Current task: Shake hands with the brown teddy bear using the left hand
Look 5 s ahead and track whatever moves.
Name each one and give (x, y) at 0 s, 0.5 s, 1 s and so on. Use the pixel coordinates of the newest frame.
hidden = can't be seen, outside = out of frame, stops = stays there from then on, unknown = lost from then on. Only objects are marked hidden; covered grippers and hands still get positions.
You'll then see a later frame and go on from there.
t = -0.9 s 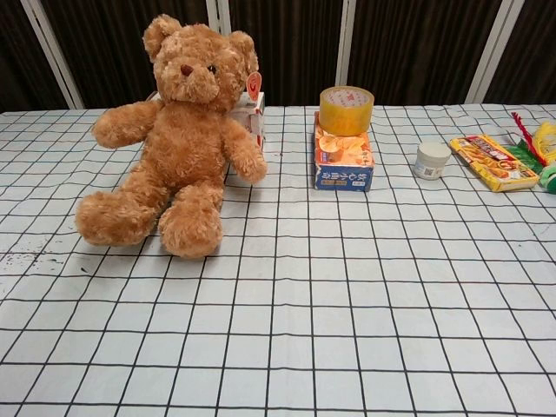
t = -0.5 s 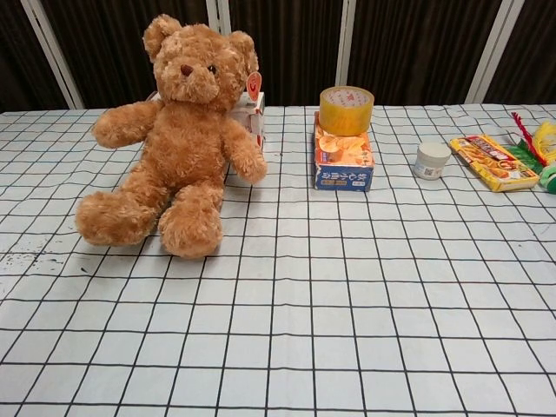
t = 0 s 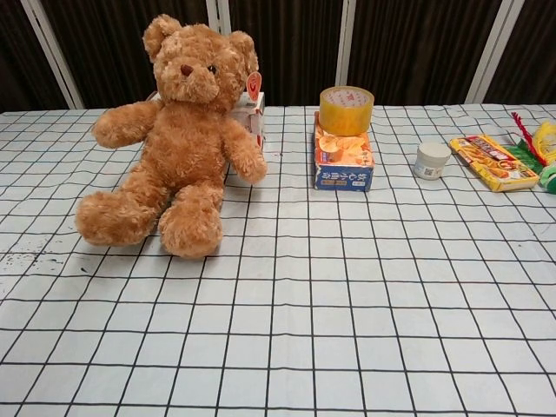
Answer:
brown teddy bear: (179, 142) (179, 142) (179, 142) (180, 142) (183, 141) (182, 142) (175, 143) (170, 143) (174, 142) (181, 140) (162, 142)
robot's left hand: outside outside (104, 117) (122, 122) (124, 110) (114, 137) (122, 128) (119, 130) (106, 152) (116, 115) (103, 146)

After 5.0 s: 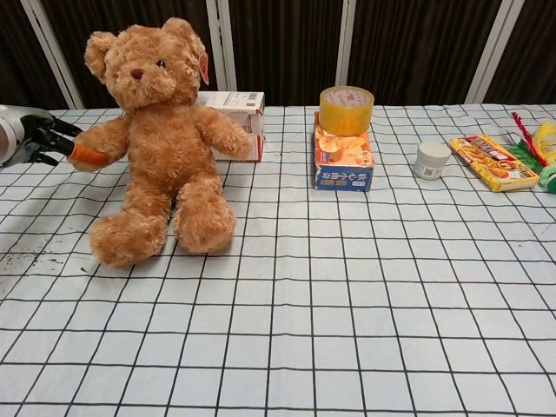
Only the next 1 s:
robot's left hand: (103, 146) (112, 133) (85, 120)

